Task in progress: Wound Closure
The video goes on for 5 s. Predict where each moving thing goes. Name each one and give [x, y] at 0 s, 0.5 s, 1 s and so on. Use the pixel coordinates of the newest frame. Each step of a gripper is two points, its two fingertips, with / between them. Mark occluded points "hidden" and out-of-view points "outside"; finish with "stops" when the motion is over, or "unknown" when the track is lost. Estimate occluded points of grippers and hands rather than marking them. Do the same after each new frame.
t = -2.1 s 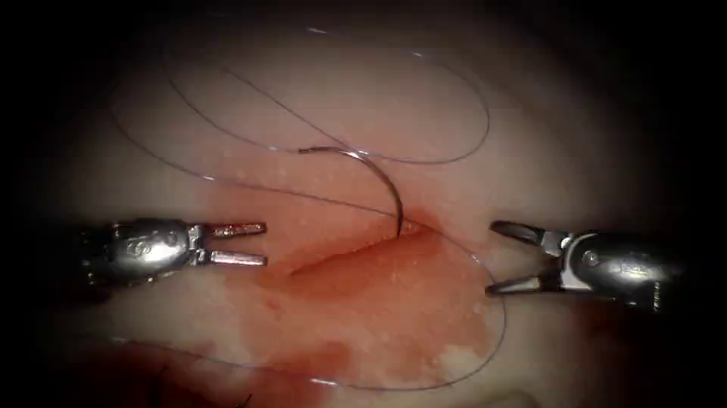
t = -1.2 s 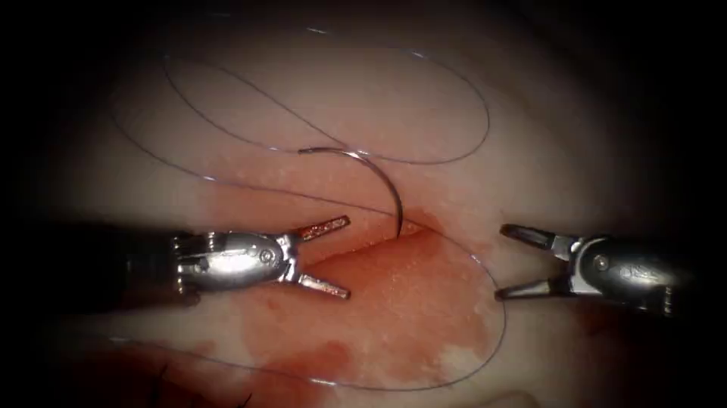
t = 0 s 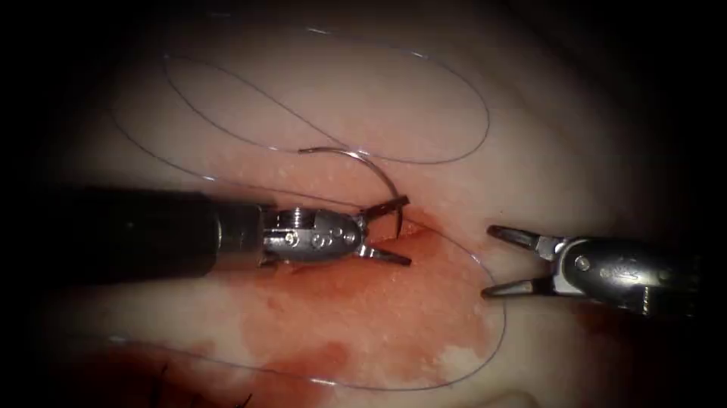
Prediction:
curved suture needle: [368, 173] [369, 172] [363, 173] [358, 181] [366, 202] [368, 206] [370, 210] [370, 212] [370, 213] [369, 215] [363, 207]
purple suture thread: [318, 195] [319, 195] [334, 192] [362, 188] [398, 184] [403, 184] [401, 184] [396, 184] [395, 182] stops
left gripper: [408, 201]/[410, 262] [413, 198]/[414, 242] [409, 211]/[409, 237] [397, 234]/[396, 250] [389, 267]/[386, 281] [392, 272]/[390, 288] [395, 277]/[391, 292] [395, 278]/[392, 294] [382, 275]/[379, 298] [366, 270]/[362, 303] [357, 274]/[353, 306]
right gripper: [488, 230]/[482, 294] [486, 230]/[479, 293] [483, 227]/[477, 290] [470, 204]/[464, 265] [438, 145]/[431, 201] [405, 156]/[396, 209] [382, 156]/[374, 205] [363, 161]/[358, 207] [359, 162]/[356, 198] [358, 162]/[357, 185] [353, 152]/[353, 168]

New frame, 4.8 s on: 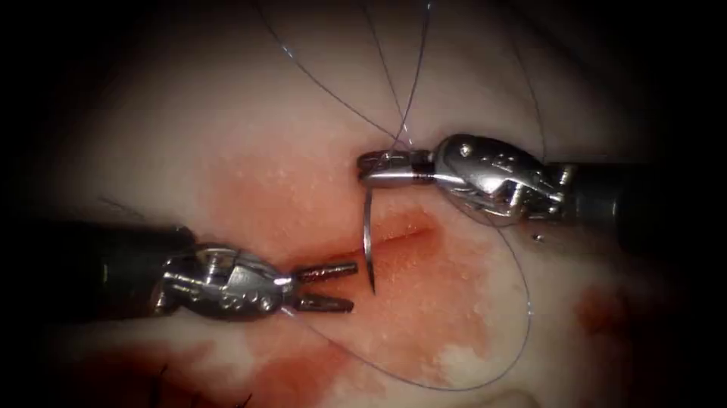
curved suture needle: [369, 216] [353, 193] [339, 177] [331, 167] [329, 168] [324, 169] [320, 179] [318, 196] [320, 219] [320, 223] [321, 226]
purple suture thread: [393, 179] [392, 175] [388, 167] [384, 162] [382, 162] [374, 160] [366, 162] [358, 170] [350, 181] [340, 190] [331, 198]
left gripper: [357, 267]/[352, 306] [357, 284]/[355, 306] [355, 289]/[354, 305] [352, 290]/[351, 305] [350, 290]/[349, 305] stops
right gripper: [358, 162]/[358, 178] [346, 137]/[346, 154] [332, 128]/[332, 145] [322, 126]/[322, 145] [319, 132]/[318, 149] [313, 133]/[311, 151] [309, 145]/[309, 161] [301, 162]/[301, 178] [308, 187]/[309, 203] [307, 191]/[308, 209] [307, 195]/[307, 214]

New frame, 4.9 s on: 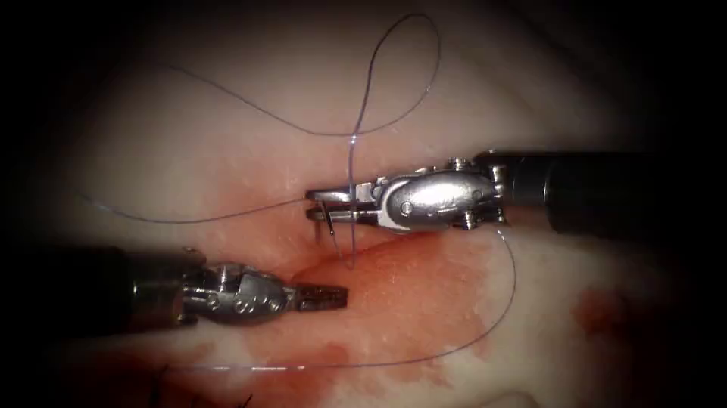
curved suture needle: [320, 226] [321, 228] [323, 235] [323, 247] [321, 240] [321, 227] [320, 215] [316, 212] stops
purple suture thread: [332, 197] [329, 199] [333, 204] [330, 208] [337, 197] [346, 184] [349, 175] [344, 166] [338, 158] [334, 154] [331, 152]
right gripper: [307, 195]/[307, 213] [310, 197]/[310, 216] [316, 205]/[317, 227] [314, 225]/[316, 245] [310, 213]/[312, 231] [307, 193]/[309, 210] [307, 176]/[309, 193] [297, 165]/[300, 182] [292, 160]/[294, 176] [289, 155]/[291, 172] [287, 151]/[289, 168]

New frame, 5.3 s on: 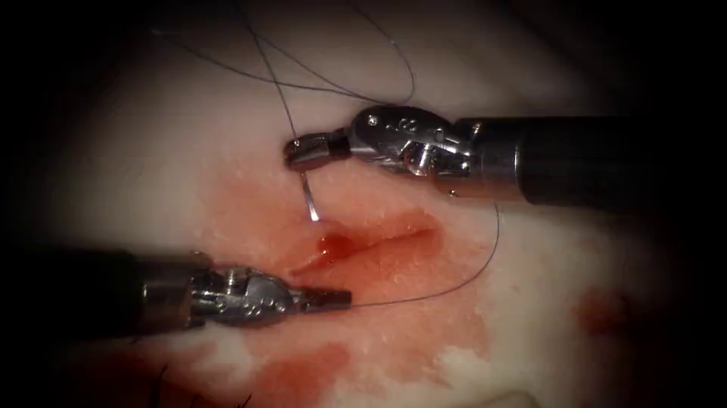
curved suture needle: [314, 211] [314, 215] [316, 220] [316, 220] [317, 220] [322, 229] [321, 227] [323, 233] [327, 248] stops
purple suture thread: [329, 151] [327, 155] [327, 157] [327, 155] [330, 155] [342, 161] [359, 156] [367, 160] [381, 165] stops
left gripper: [351, 295]/[351, 305] [351, 293]/[350, 302] [349, 290]/[348, 300] [347, 289]/[346, 300] [347, 291]/[346, 300] [345, 290]/[345, 300] [344, 290]/[344, 300] [344, 291]/[344, 301] [341, 290]/[340, 301] [332, 287]/[331, 302] [328, 279]/[328, 307]
right gripper: [285, 148]/[287, 165] [285, 156]/[287, 172] [287, 166]/[289, 182] [289, 168]/[290, 185] [292, 169]/[293, 185] [301, 181]/[302, 202] [298, 165]/[296, 202] [296, 171]/[297, 187] [310, 184]/[311, 211] [329, 181]/[332, 226] [349, 184]/[354, 230]

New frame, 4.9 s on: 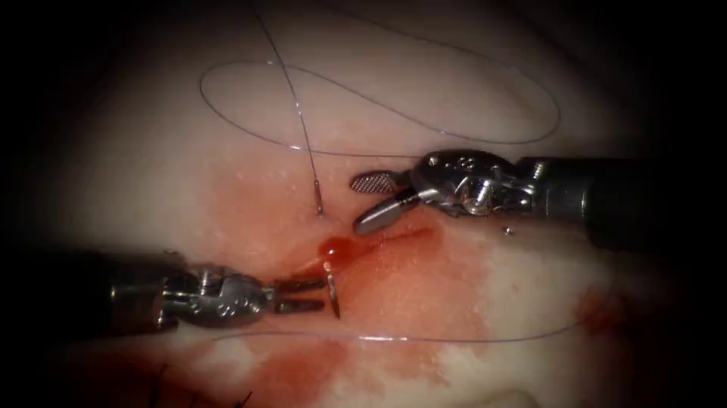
curved suture needle: [326, 249] [326, 249] [325, 243] [334, 286] [333, 288] [317, 229] [302, 169] [306, 170] [336, 243] [342, 253] [338, 257]
purple suture thread: [386, 167] [386, 167] [389, 168] [406, 188] [414, 195] [409, 181] [405, 167] [396, 163] [383, 170] stops
left gripper: [326, 283]/[325, 305] [337, 263]/[338, 315] [352, 275]/[351, 298] [370, 318]/[370, 338] [374, 320]/[376, 340] [359, 261]/[360, 284] [344, 202]/[345, 228] [347, 204]/[348, 230] [372, 283]/[372, 302] [376, 295]/[375, 312] [375, 297]/[374, 314]
right gripper: [350, 184]/[354, 230] [348, 184]/[352, 230] [343, 185]/[348, 230] [354, 197]/[361, 240] [365, 207]/[373, 247] [376, 213]/[383, 251] [387, 219]/[394, 254] [392, 220]/[400, 254] [381, 216]/[391, 249] [342, 213]/[351, 245] [325, 209]/[332, 240]

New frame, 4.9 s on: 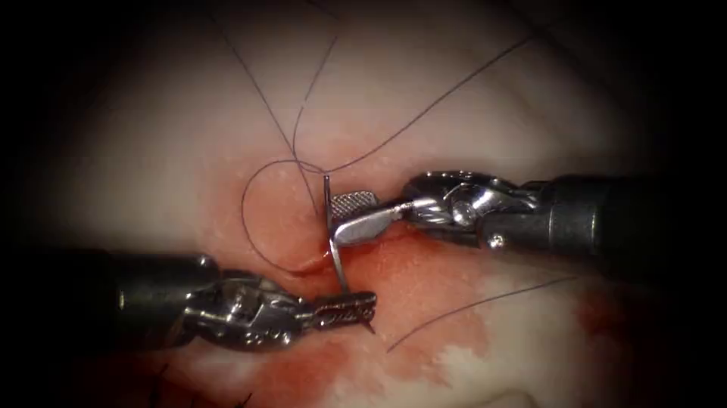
curved suture needle: [338, 257] [338, 257] [342, 258] [364, 257] [366, 250] [362, 242] [359, 234] [356, 225] [354, 216] [348, 212] [340, 212]
purple suture thread: [378, 169] [378, 169] [380, 167] [386, 167] [388, 161] [390, 155] [390, 151] [389, 156] [387, 161] [390, 160] [397, 153]
left gripper: [375, 297]/[374, 314] [376, 298]/[374, 315] [378, 299]/[375, 317] [365, 300]/[363, 315] [354, 286]/[352, 298] [345, 268]/[343, 278] [337, 253]/[334, 262] [336, 251]/[330, 261] [335, 249]/[326, 260] [335, 250]/[322, 264] [334, 254]/[317, 273]
right gripper: [327, 207]/[334, 239] [316, 215]/[325, 246] [313, 218]/[319, 235] [331, 206]/[338, 221] [337, 193]/[342, 210] [338, 182]/[342, 198] [338, 170]/[341, 187] [338, 160]/[340, 178] [338, 150]/[340, 168] [332, 151]/[333, 169] [322, 158]/[321, 175]

